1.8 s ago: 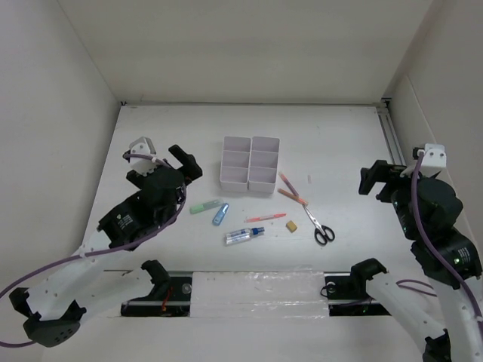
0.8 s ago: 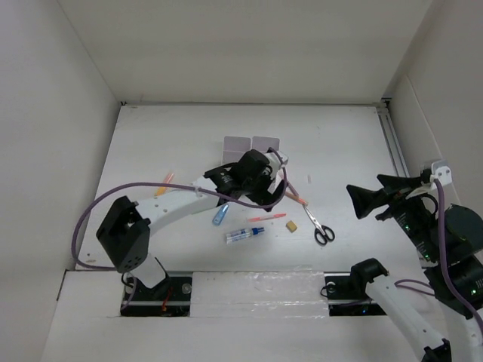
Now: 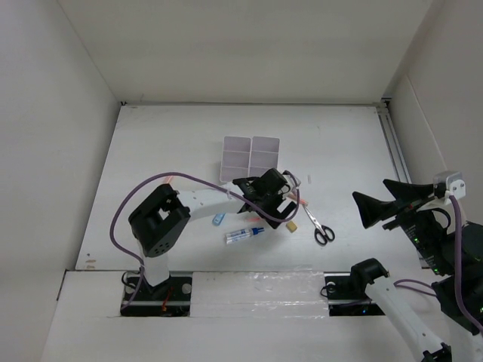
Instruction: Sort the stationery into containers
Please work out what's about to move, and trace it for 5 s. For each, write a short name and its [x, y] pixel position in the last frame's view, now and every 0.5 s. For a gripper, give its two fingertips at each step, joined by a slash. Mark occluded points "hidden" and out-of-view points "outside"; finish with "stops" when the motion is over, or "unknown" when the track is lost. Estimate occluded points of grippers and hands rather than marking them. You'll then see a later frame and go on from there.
thin pink highlighter pen: [265, 218] [265, 218] [265, 218] [265, 218] [266, 218] [270, 217] [269, 217] [266, 211] [263, 198] [251, 197] [241, 199]
clear spray bottle with blue top: [244, 235] [244, 235] [244, 235] [244, 235] [245, 236] [246, 243] [247, 255] [248, 263] stops
robot's left gripper: [261, 204]/[279, 223] [261, 210]/[278, 228] [261, 211]/[276, 227] [264, 214]/[274, 225] [269, 217]/[272, 221] [272, 218]/[273, 219] [272, 217]/[273, 218] [267, 212]/[267, 213] [266, 191]/[267, 192] [250, 181]/[251, 182] [244, 193]/[245, 194]
robot's right gripper: [355, 190]/[384, 178] [353, 191]/[382, 179] [359, 195]/[388, 184] [362, 196]/[391, 184] [365, 196]/[395, 184] [366, 195]/[396, 184] [365, 195]/[395, 184] [361, 195]/[391, 184] [358, 192]/[387, 183] [331, 179]/[359, 178] [308, 176]/[324, 176]

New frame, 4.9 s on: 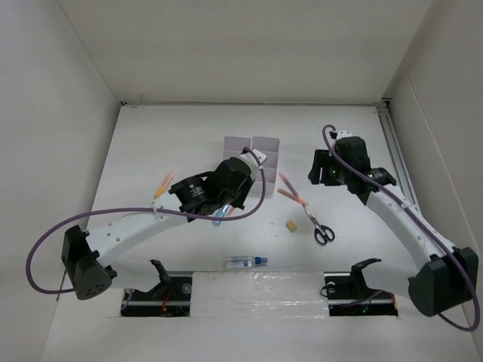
thin pink highlighter pen: [241, 198] [241, 200] [241, 201] [242, 200] [242, 200] [242, 200] [244, 200] [251, 198] [255, 191] [254, 186] [253, 186]
small clear pen cap: [309, 179] [309, 179] [309, 179] [309, 179] [309, 179] [309, 178] [307, 170] [295, 134] [285, 124] [273, 131] [266, 136]
robot's left gripper: [244, 192]/[245, 193] [246, 197]/[248, 198] [247, 197]/[248, 198] [247, 197]/[248, 198] [246, 196]/[247, 197] [245, 196]/[246, 196] [246, 196]/[248, 197] [254, 196]/[255, 196] [258, 182]/[259, 183] stops
robot's right gripper: [309, 176]/[326, 176] [308, 166]/[321, 166] [306, 175]/[317, 175] [306, 179]/[315, 180] [307, 179]/[313, 179] [309, 180]/[310, 180] [309, 170]/[311, 170] [291, 141]/[292, 141] [287, 122]/[288, 121] [273, 132]/[274, 132] [263, 140]/[263, 140]

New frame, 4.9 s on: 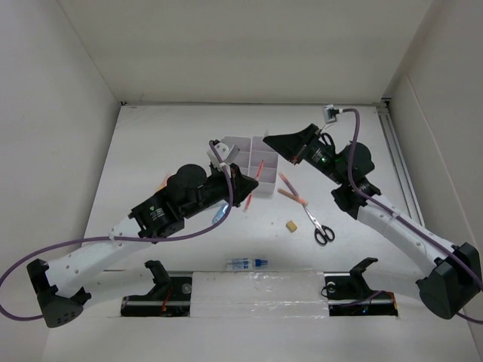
small clear pen cap: [266, 135] [263, 143] [262, 145] [262, 146] [261, 148] [258, 150] stops
robot's right gripper: [266, 137]/[266, 137] [261, 147]/[261, 146] [262, 148]/[262, 148] [261, 149]/[262, 149] [260, 150]/[260, 150] stops

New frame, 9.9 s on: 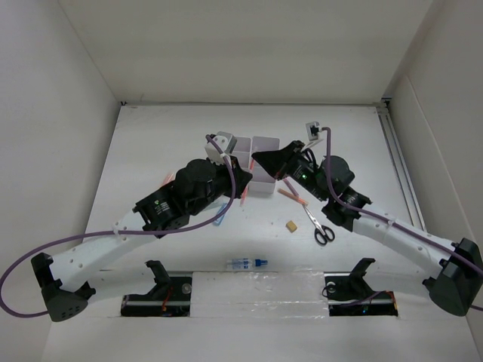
thin pink highlighter pen: [248, 181] [247, 181] [247, 179] [246, 179] [245, 179] [245, 180] [243, 176] [242, 172] [236, 149] [229, 132] [230, 116]
small clear pen cap: [254, 151] [254, 151] [251, 152] [249, 151] [249, 152] [248, 152] [247, 149] [245, 144] [234, 129] [224, 114] [226, 98]
robot's left gripper: [249, 172]/[250, 173] [248, 172]/[250, 172] [248, 171]/[249, 171] [247, 170]/[248, 171] [246, 171]/[248, 171] [245, 171]/[246, 172] [245, 168]/[246, 169] [242, 165]/[244, 166] [237, 149]/[238, 149] [226, 127]/[227, 127] [229, 113]/[230, 113]
robot's right gripper: [253, 155]/[254, 155] [253, 154]/[254, 154] [251, 155]/[252, 155] [249, 155]/[250, 155] [249, 156]/[250, 156] [247, 157]/[248, 157] [244, 163]/[247, 162] [243, 165]/[255, 161] [287, 153]/[299, 151] [303, 167]/[316, 164] [309, 171]/[322, 168]

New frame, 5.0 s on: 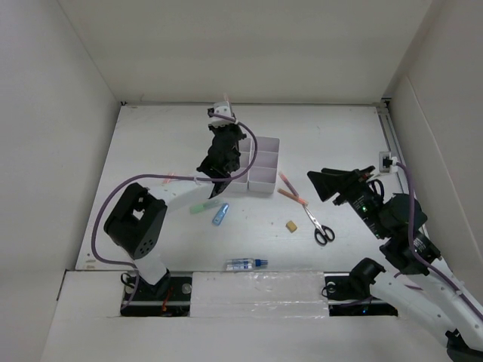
thin pink highlighter pen: [230, 115] [229, 116] [231, 118] [234, 123] [240, 132] [239, 135] hidden [232, 146] stops
small clear pen cap: [226, 97] [225, 98] [227, 101] [229, 107] [238, 117] [236, 122] hidden hidden hidden hidden hidden
robot's left gripper: [229, 113]/[231, 113] [228, 113]/[229, 113] [231, 118]/[232, 117] [234, 122]/[235, 121] [240, 128]/[241, 128] [238, 134]/[240, 134] [234, 142]/[249, 140] [205, 139]/[232, 125] [174, 163]/[197, 144] [208, 178]/[235, 169] [206, 174]/[234, 165]
robot's right gripper: [309, 171]/[322, 168] [309, 173]/[323, 171] [308, 174]/[323, 172] [308, 175]/[323, 173] [309, 174]/[324, 172] [309, 174]/[325, 172] [310, 175]/[325, 173] [313, 175]/[328, 173] [311, 178]/[328, 175] [311, 177]/[334, 171] [309, 166]/[328, 164]

